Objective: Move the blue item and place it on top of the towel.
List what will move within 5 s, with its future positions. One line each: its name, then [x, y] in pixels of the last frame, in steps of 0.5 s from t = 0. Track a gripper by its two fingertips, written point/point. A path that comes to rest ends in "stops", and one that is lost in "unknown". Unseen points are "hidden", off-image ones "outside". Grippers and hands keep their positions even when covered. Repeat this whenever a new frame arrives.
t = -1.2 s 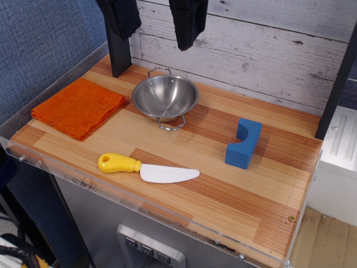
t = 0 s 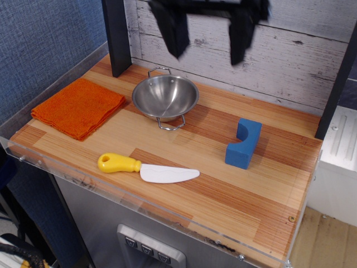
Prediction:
blue arch block: [244, 143] [244, 143] [244, 143] [244, 143] [244, 143] [244, 143] [241, 143] [235, 141] [238, 113] [189, 65] [105, 40]
black robot gripper: [178, 58]/[236, 65] [194, 94]/[247, 101] [209, 130]/[258, 136] [230, 141]/[277, 145] [228, 137]/[272, 141] [225, 147]/[264, 151] [226, 153]/[255, 157] [229, 151]/[248, 156] [232, 123]/[254, 129] [180, 75]/[207, 80] [93, 51]/[121, 54]

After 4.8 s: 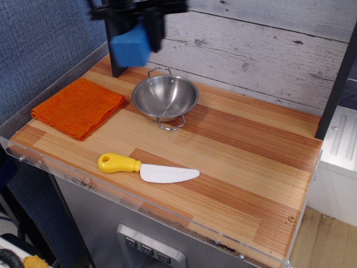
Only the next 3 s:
blue arch block: [138, 36] [72, 47] [73, 64] [74, 81] [77, 90] [80, 96] [81, 100]
black robot gripper: [126, 47]/[156, 52] [61, 58]/[86, 60] [63, 74]/[86, 76] [66, 91]/[85, 92] [66, 101]/[90, 100] [65, 110]/[96, 106] [65, 116]/[99, 110]

